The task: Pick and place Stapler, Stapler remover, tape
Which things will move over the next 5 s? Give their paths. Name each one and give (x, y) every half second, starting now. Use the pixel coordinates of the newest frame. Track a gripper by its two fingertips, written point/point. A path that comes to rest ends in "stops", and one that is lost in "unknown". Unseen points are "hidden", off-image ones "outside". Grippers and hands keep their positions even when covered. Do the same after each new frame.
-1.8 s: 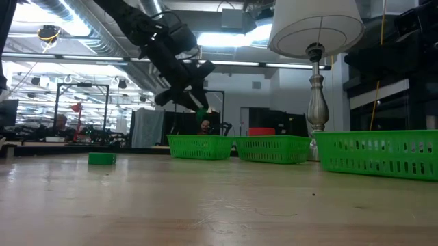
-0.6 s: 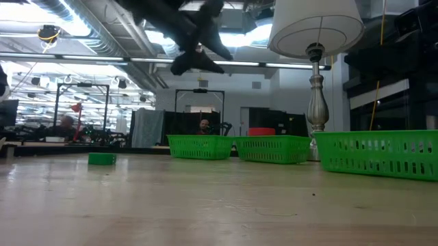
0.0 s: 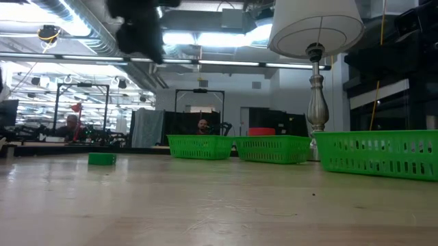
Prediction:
small green box-shaped stapler: (102, 159) (102, 159) (102, 159) (102, 159) (102, 159) (102, 159) (104, 159) (107, 159) (130, 150) (158, 138) (183, 127)
robot's left gripper: (163, 60)/(163, 44) (115, 70)/(105, 58) (122, 72)/(113, 65) (124, 77)/(113, 73) (126, 78)/(114, 75) (125, 97)/(110, 97) (106, 138)/(91, 143) (108, 157)/(95, 163) (112, 162)/(104, 165) (130, 160)/(129, 160) (197, 120)/(200, 118)

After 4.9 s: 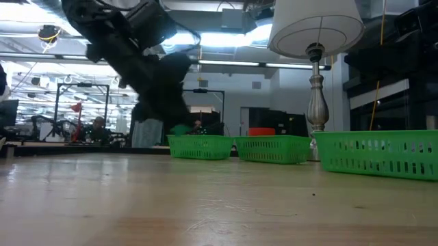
small green box-shaped stapler: (180, 129) (195, 121) (200, 123) hidden hidden hidden hidden hidden hidden hidden hidden
robot's left gripper: (189, 127)/(191, 125) (204, 112)/(207, 109) (203, 122)/(206, 120) (206, 115)/(211, 111) (215, 110)/(219, 102) (234, 94)/(236, 84) (162, 114)/(158, 104) outside outside outside outside

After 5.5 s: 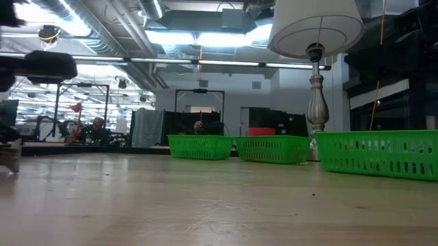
beige staple remover: (7, 154) (113, 135) (217, 120) (315, 87) (370, 106) (392, 139) (398, 144) stops
robot's left gripper: outside (110, 119)/(106, 120) (209, 98)/(207, 99) (316, 73)/(316, 73) (345, 69)/(349, 63) (341, 60)/(348, 43) (276, 53)/(279, 41) (178, 52)/(177, 41) (134, 57)/(130, 44) (121, 44)/(114, 32) (114, 32)/(105, 21)

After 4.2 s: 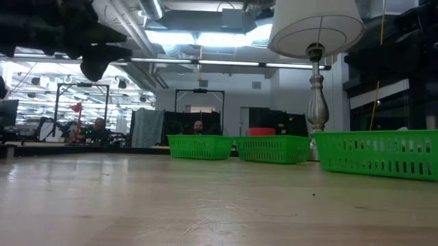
robot's left gripper: (131, 51)/(125, 39) (115, 37)/(107, 25) (117, 37)/(110, 27) (119, 68)/(114, 57) stops

